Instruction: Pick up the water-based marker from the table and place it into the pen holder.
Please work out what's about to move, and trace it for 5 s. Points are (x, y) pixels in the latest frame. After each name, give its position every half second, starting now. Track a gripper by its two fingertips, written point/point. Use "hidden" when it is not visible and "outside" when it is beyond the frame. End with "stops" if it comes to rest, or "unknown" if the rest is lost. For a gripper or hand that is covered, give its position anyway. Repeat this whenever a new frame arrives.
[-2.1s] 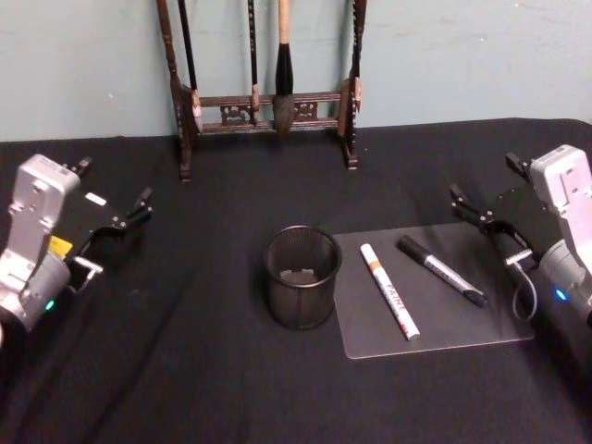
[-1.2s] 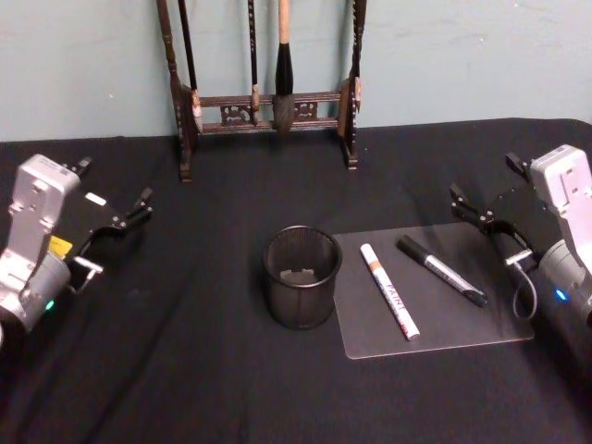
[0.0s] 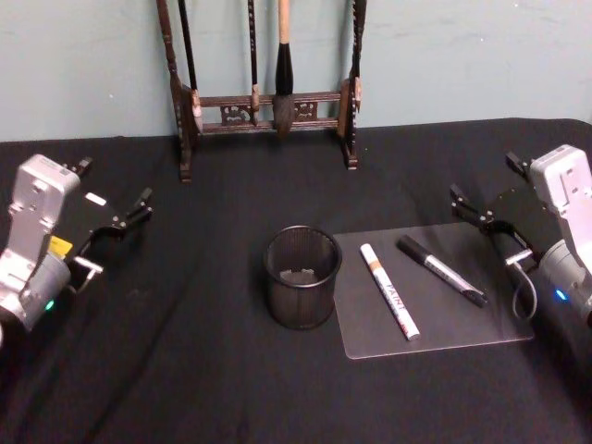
robot's right gripper: (457, 193)/(510, 163) (457, 193)/(510, 163) (452, 193)/(504, 162) (436, 209)/(483, 177) (422, 236)/(464, 206) (414, 264)/(452, 234) (412, 272)/(449, 241) (407, 274)/(444, 243) (406, 276)/(442, 245) stops

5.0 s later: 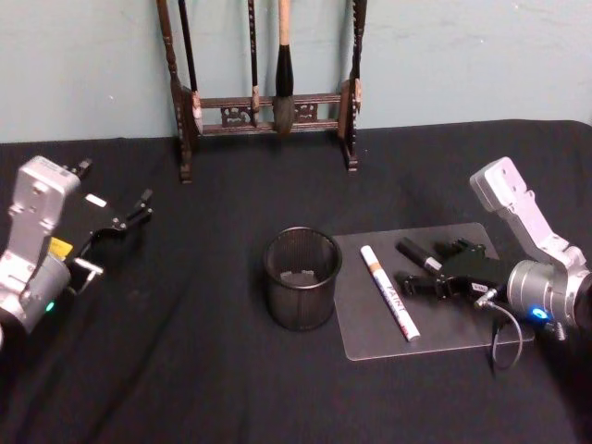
black and silver marker: (442, 271) (442, 271) (442, 271) (442, 271) (442, 271) (438, 275) (427, 244) (416, 212) (386, 197) (344, 191) (302, 186)
robot's right gripper: (404, 279)/(441, 249) (406, 277)/(438, 251) (409, 274)/(435, 254) (411, 272)/(433, 255) (413, 271)/(431, 257) (419, 268)/(428, 260) (417, 260)/(426, 253) (402, 210)/(412, 202) (370, 170)/(379, 160) (319, 166)/(328, 156) (280, 179)/(288, 169)

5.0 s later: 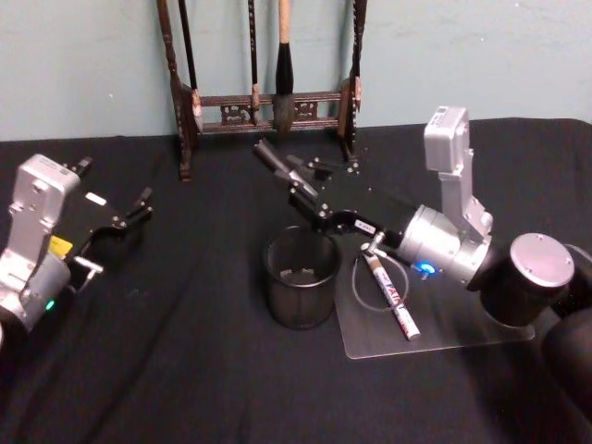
black and silver marker: (302, 186) (292, 196) (281, 206) (278, 212) (279, 217) (288, 241) (296, 265) stops
robot's right gripper: (280, 179)/(288, 169) (262, 193)/(270, 183) (256, 203)/(264, 193) (258, 210)/(266, 200) (258, 213)/(266, 203) (249, 220)/(270, 194) (251, 219)/(284, 177) (306, 182)/(346, 146) (366, 205)/(408, 173) (359, 254)/(397, 221) (358, 275)/(395, 240)

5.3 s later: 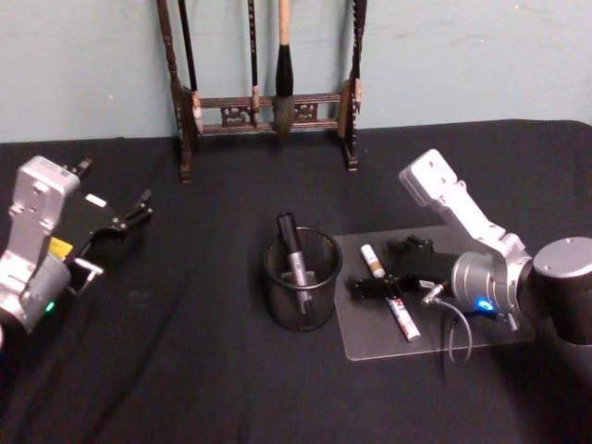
white paint marker: (389, 291) (389, 291) (389, 291) (389, 291) (393, 286) (393, 269) (390, 245) (370, 199) (324, 185) (306, 200) (288, 214)
robot's right gripper: (356, 283)/(392, 248) (356, 288)/(392, 254) (356, 289)/(392, 255) (361, 283)/(386, 259) (370, 275)/(379, 267) (371, 274)/(378, 267) (368, 233)/(375, 227) (350, 180)/(357, 173) (306, 164)/(314, 157) (275, 182)/(282, 174) (264, 196)/(272, 188)

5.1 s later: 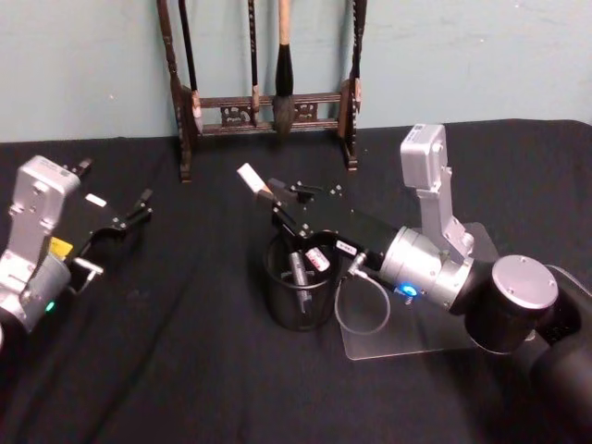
white paint marker: (284, 217) (286, 226) (288, 228) (293, 261) stops
robot's right gripper: (264, 198)/(271, 190) (266, 207)/(273, 199) (268, 209)/(275, 201) (257, 216)/(280, 191) (253, 220)/(289, 180) (296, 166)/(338, 129) (369, 165)/(416, 138) (382, 214)/(428, 188) stops

